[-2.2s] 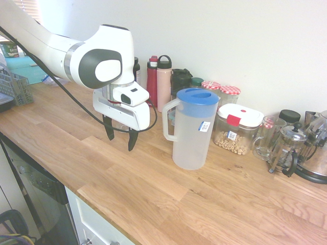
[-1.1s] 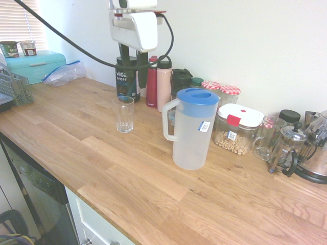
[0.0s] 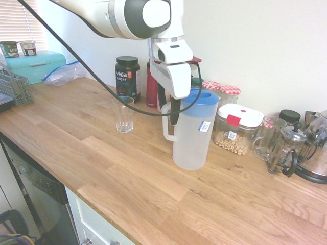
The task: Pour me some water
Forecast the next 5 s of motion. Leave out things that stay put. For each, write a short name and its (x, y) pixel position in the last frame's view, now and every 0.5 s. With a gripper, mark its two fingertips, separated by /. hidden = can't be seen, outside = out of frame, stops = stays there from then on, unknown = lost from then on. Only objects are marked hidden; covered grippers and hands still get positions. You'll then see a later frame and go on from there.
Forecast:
translucent pitcher with blue lid: (192, 128) (192, 128) (192, 127) (192, 127) (191, 123) (181, 110) (160, 104) (146, 100) (137, 98) (138, 107) (138, 109)
gripper: (174, 120)/(164, 108) (176, 120)/(168, 111) (175, 119)/(171, 114) (173, 119)/(171, 118) (174, 113)/(172, 112) (169, 100)/(167, 99) (153, 95)/(151, 95) (146, 88)/(143, 88) (137, 81)/(134, 81) (138, 89)/(135, 89) (134, 88)/(132, 89)

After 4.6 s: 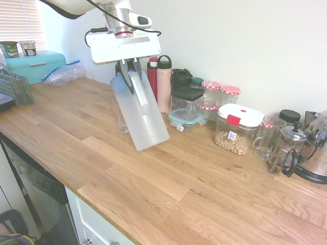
translucent pitcher with blue lid: (139, 109) (138, 109) (139, 108) (140, 107) (140, 105) (156, 96) (173, 92) (191, 107) (199, 119) (197, 130) (198, 133)
gripper: (138, 89)/(135, 89) (134, 88)/(132, 89) (138, 87)/(136, 87) (137, 86)/(134, 86) (137, 85)/(134, 85) (154, 71)/(151, 72) (167, 77)/(165, 77) (177, 100)/(175, 100) (187, 113)/(185, 112) (183, 122)/(181, 121) (183, 125)/(181, 124)

